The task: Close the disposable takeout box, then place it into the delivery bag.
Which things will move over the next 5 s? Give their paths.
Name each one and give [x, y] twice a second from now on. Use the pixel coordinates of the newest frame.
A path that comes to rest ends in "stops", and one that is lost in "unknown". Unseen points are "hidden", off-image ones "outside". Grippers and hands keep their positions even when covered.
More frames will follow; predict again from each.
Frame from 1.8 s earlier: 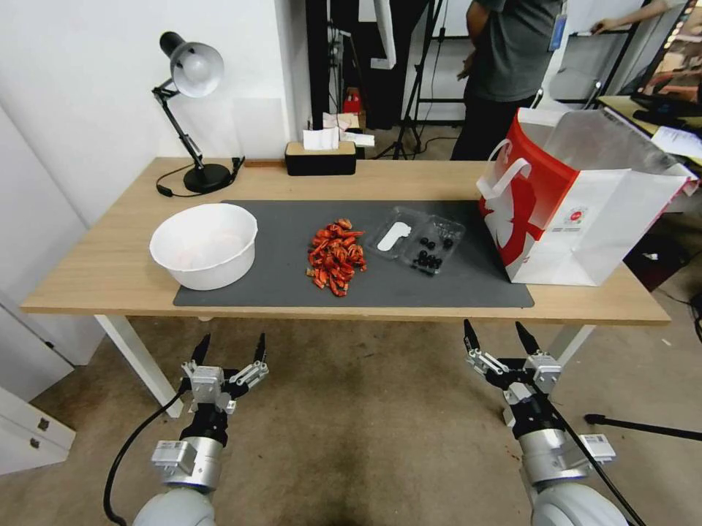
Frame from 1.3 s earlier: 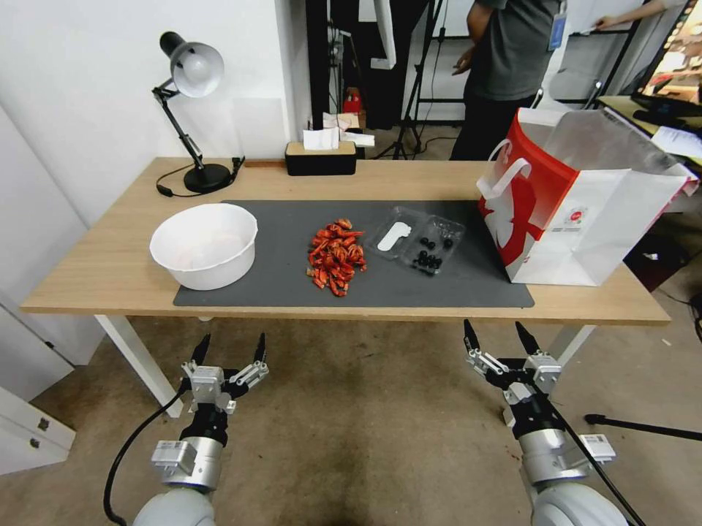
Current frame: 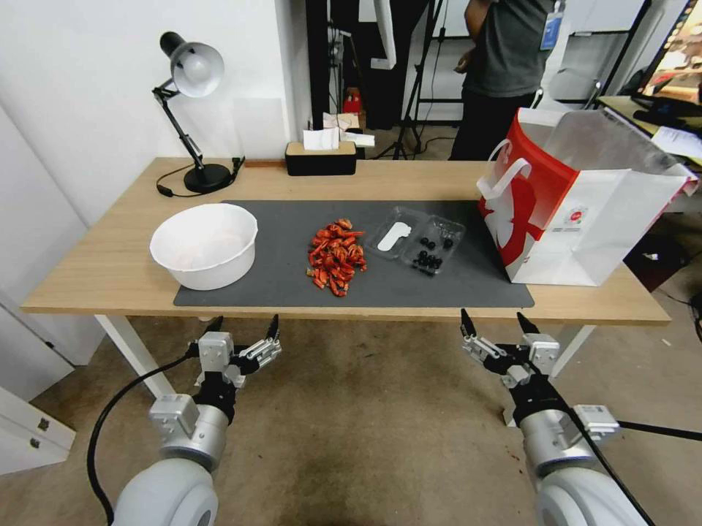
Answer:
robot's right gripper: [495, 318] [509, 322] [495, 324] [493, 317] [486, 281] [477, 246] [467, 246] [456, 261] [451, 266] [456, 267] [462, 266]

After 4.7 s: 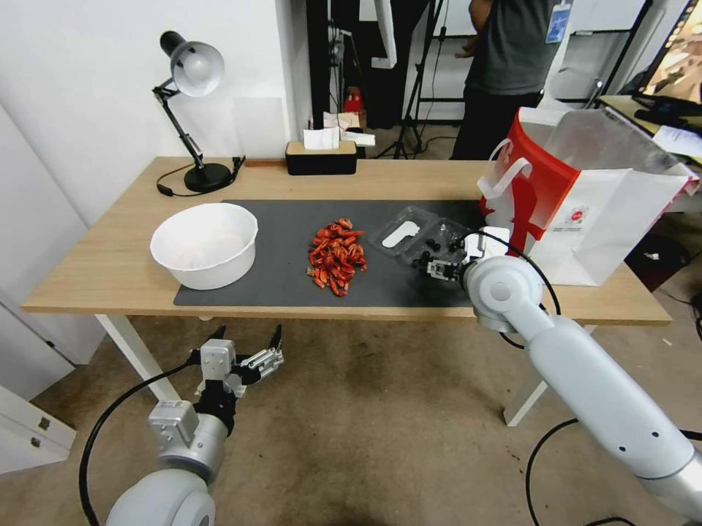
robot's right gripper: [459, 268] [464, 266] [468, 267] [481, 268] [488, 267] [493, 266] [491, 266] [473, 199] [516, 290] [506, 347] [506, 343]

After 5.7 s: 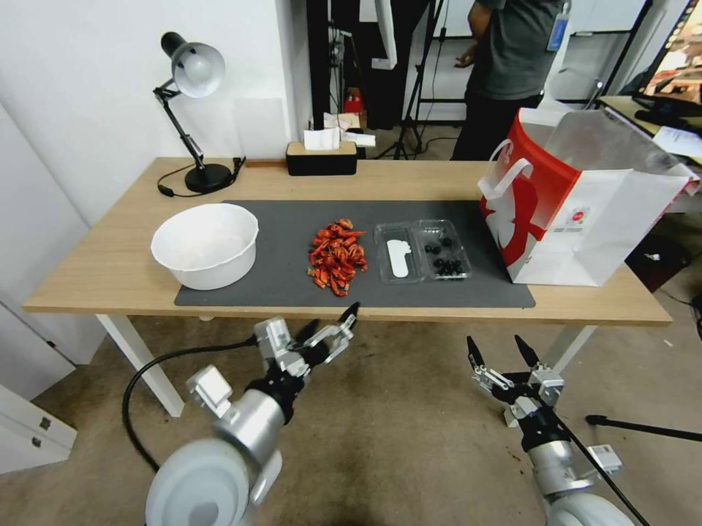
clear plastic takeout box: [422, 251] [422, 251] [422, 251] [422, 251] [421, 251] [419, 251] [420, 250] [424, 245] [431, 241] [437, 239] [440, 238]
robot's left gripper: [335, 320] [394, 297] [435, 279] [440, 280] [429, 277] [426, 274] [426, 272] [423, 262] [426, 251] [432, 243] [435, 241]
robot's right gripper: [498, 343] [499, 349] [506, 353] [506, 356] [507, 356] [507, 356] [506, 358] [504, 358] [502, 359] stops

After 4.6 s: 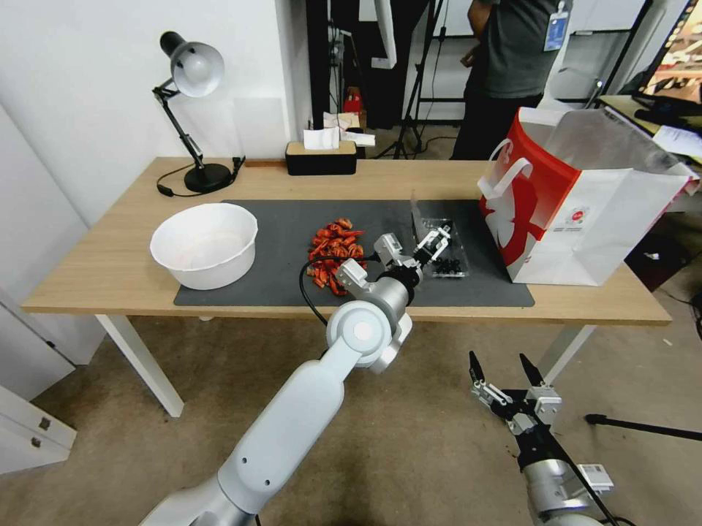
robot's left gripper: [434, 243] [435, 241] [440, 244] [448, 250] [447, 252] [445, 259] [438, 259] [439, 261] stops
robot's right gripper: [501, 360] [501, 364] [499, 366] [503, 372] [501, 370] [506, 345] [554, 288] [519, 245] [478, 221] [464, 221] [473, 227]

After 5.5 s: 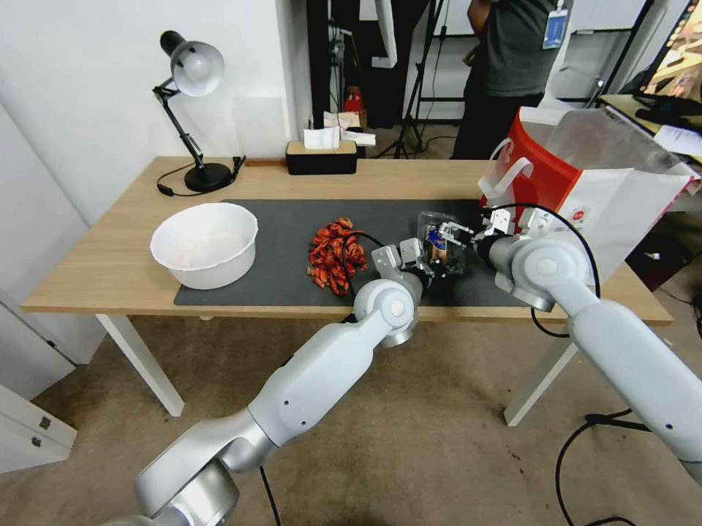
clear plastic takeout box: [441, 243] [441, 243] [440, 243] [440, 243] [440, 243] [435, 243] [433, 243] [434, 243] [435, 244] [431, 242] [435, 211]
robot's left gripper: [438, 264] [438, 264] [437, 264] [438, 264] [438, 264] [437, 263] [436, 265] [431, 265] [399, 264] [359, 274] [308, 296]
robot's right gripper: [462, 234] [453, 237] [454, 239] [451, 246] [445, 249] [447, 248] [449, 250] [454, 250] [457, 248] [451, 243] [446, 223]

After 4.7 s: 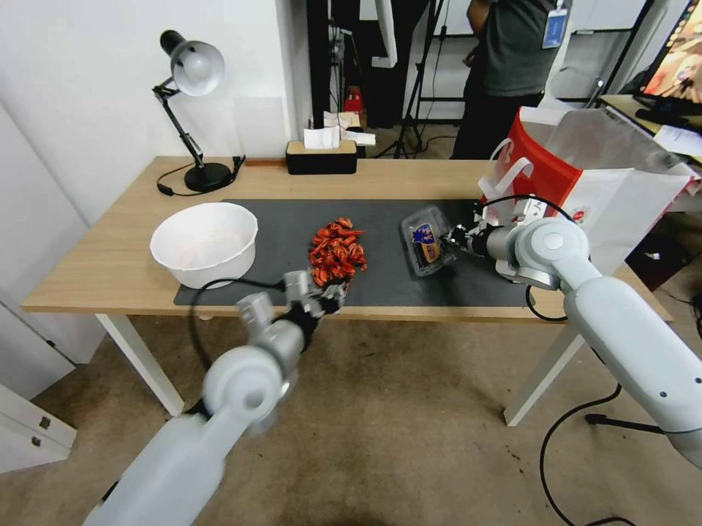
clear plastic takeout box: [428, 240] [441, 185] [492, 139] [584, 105] [600, 114] hidden hidden hidden hidden hidden hidden
robot's left gripper: [332, 286] [298, 299] [267, 315] [267, 317] [268, 319] [271, 316] [268, 312] [254, 313] [221, 320] [232, 333] [233, 335]
robot's right gripper: [448, 234] [450, 203] [544, 71] [630, 96] [609, 125] [599, 135] [588, 117] [546, 176] [508, 311] [494, 337] [493, 338]

